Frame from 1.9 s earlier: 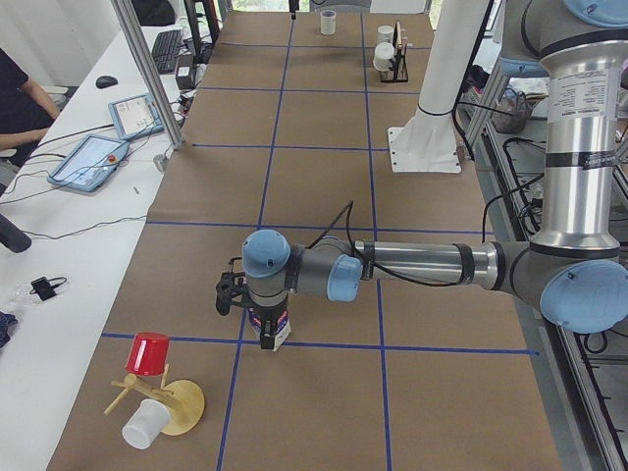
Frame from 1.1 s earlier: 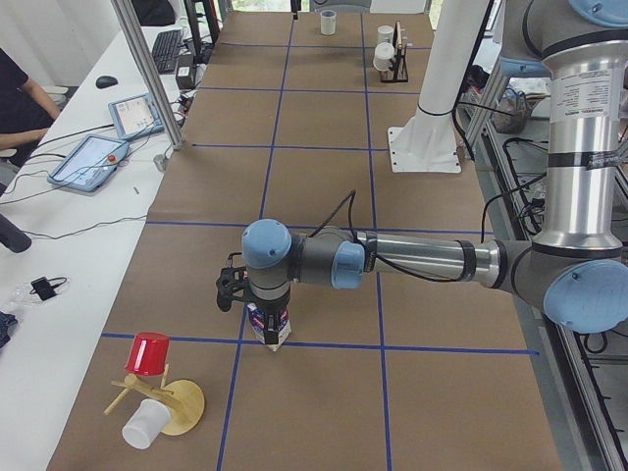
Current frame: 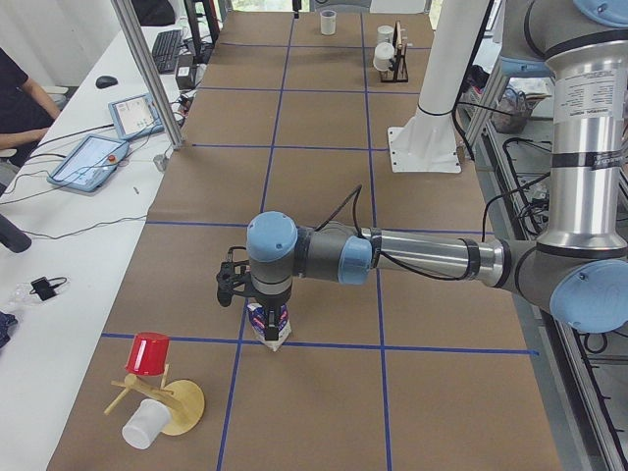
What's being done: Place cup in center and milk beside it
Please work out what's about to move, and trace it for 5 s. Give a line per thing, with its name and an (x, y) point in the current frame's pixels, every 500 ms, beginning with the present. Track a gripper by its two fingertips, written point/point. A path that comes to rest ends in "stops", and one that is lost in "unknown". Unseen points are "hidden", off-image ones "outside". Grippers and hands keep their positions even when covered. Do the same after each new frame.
white mug: (328, 23) (328, 23) (328, 23) (328, 23) (328, 23) (328, 23) (328, 23) (328, 23) (325, 22) (306, 13) (283, 18)
robot's left gripper: (271, 334)/(273, 298) (268, 329)/(270, 293) (269, 324)/(272, 288) (271, 319)/(274, 283) stops
robot's right gripper: (298, 21)/(301, 12) (300, 20)/(303, 11) (305, 12)/(306, 3) (321, 7)/outside (326, 11)/(326, 3) (327, 14)/(327, 6) (328, 16)/(328, 9) (329, 17)/(329, 12) (326, 16)/(326, 16) (308, 7)/(308, 7) outside

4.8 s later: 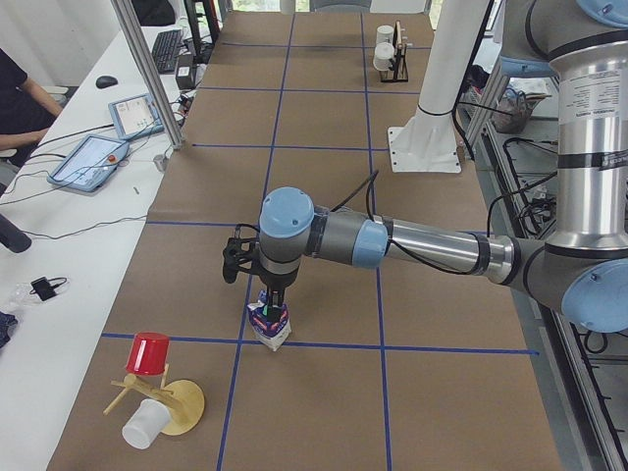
white mug: (287, 3) (276, 41) (264, 78) (261, 107) (264, 120) (268, 124) (271, 128) stops
robot's left gripper: (272, 316)/(275, 280) (272, 318)/(276, 282) (274, 322)/(277, 286) (275, 324)/(277, 288) (275, 326)/(277, 290) (275, 328)/(277, 291) (274, 324)/(276, 288) (268, 308)/(275, 272) (254, 311)/(272, 280) stops
robot's right gripper: outside (266, 12)/(266, 11) (265, 66)/(265, 65) (263, 101)/(264, 100) (269, 113)/(270, 113) (274, 119)/(275, 118) (272, 118)/(279, 111) (265, 89)/(275, 81) (271, 58)/(276, 50) (278, 42)/(280, 33) (280, 42)/(282, 33)

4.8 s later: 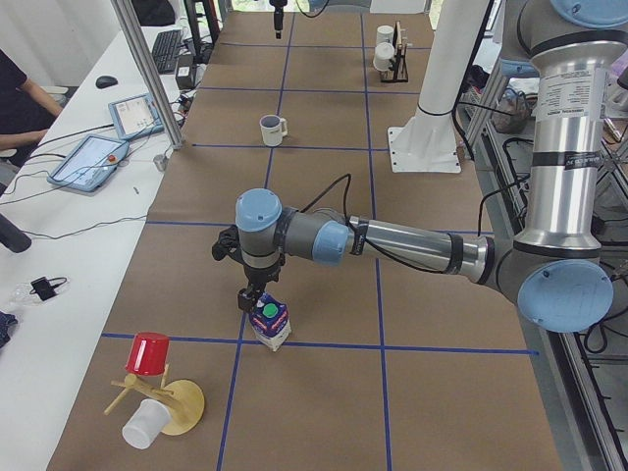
blue and white milk carton with green cap: (270, 324) (270, 324) (270, 324) (270, 324) (262, 300) (255, 277) (254, 239) (259, 188) (265, 151) (270, 144) (276, 137)
robot's left gripper: (253, 310)/(273, 283) (251, 316)/(272, 290) (246, 326)/(267, 300) (247, 326)/(268, 300) (256, 320)/(268, 306) (253, 294)/(264, 280) (236, 214)/(242, 203) (251, 160)/(253, 151) (263, 136)/(264, 128) (271, 127)/(271, 120) (273, 125)/(273, 118)

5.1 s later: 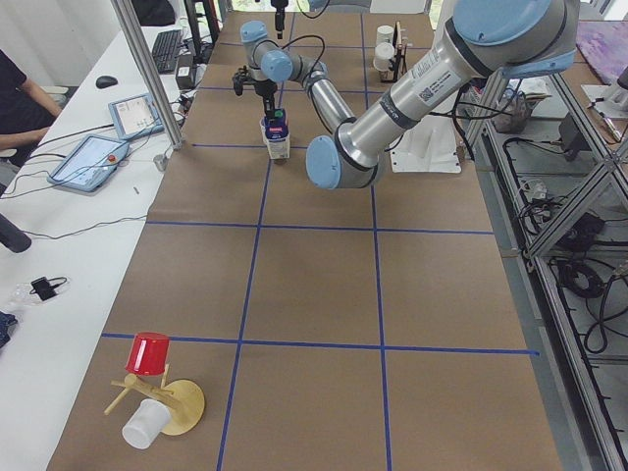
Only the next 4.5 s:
robot's left gripper: (273, 125)/(273, 118) (275, 127)/(275, 119) (274, 124)/(273, 108) (258, 124)/(258, 106) (249, 180)/(252, 157) (260, 260)/(264, 231) (274, 318)/(276, 286) (285, 341)/(285, 306) stops
robot's right gripper: (281, 42)/(283, 33) (281, 42)/(283, 33) (281, 42)/(283, 33) (282, 37)/(284, 28) (286, 26)/(288, 18) (293, 21)/(297, 12) (298, 14)/(302, 5) (303, 11)/(307, 4) stops

